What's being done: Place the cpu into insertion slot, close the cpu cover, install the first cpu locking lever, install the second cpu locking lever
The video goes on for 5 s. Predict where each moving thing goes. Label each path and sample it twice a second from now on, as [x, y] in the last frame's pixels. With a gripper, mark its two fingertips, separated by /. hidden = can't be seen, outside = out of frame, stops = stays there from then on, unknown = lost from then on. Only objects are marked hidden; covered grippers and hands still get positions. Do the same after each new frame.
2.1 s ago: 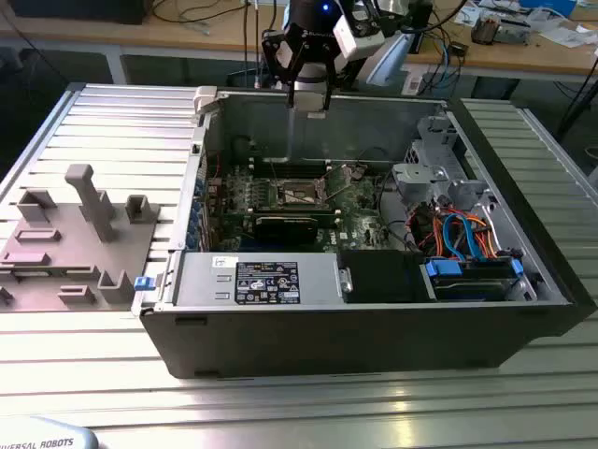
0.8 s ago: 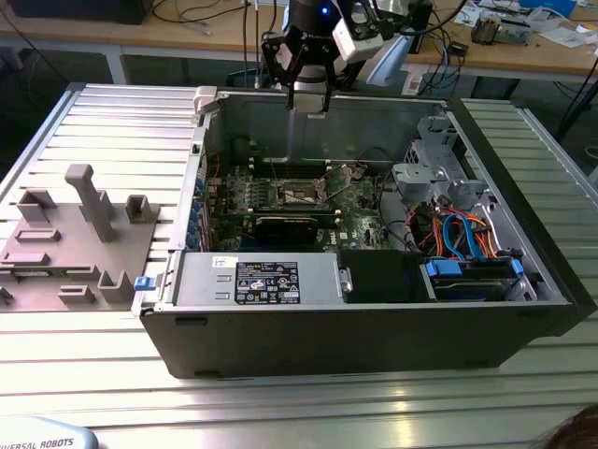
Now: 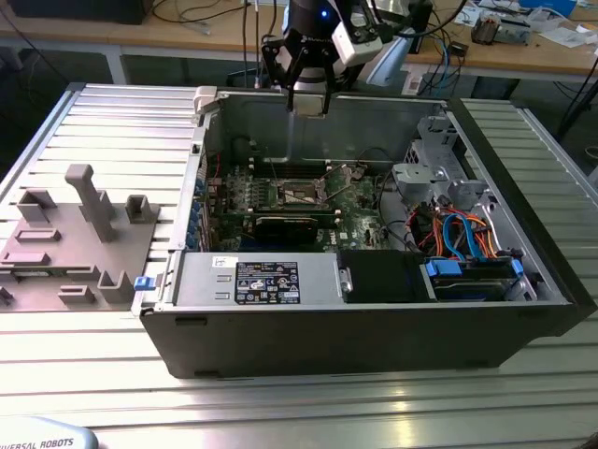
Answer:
silver cpu chip: [308, 105] [307, 107] [307, 111] [307, 113] [307, 113] [307, 114] [307, 116] [307, 117] [306, 118] stops
gripper: [321, 112]/[292, 110] [321, 113]/[292, 111] [321, 116]/[292, 114] [320, 119]/[292, 118] [320, 120]/[292, 119] [320, 121]/[292, 119] [320, 122]/[291, 120] [320, 124]/[291, 122] stops

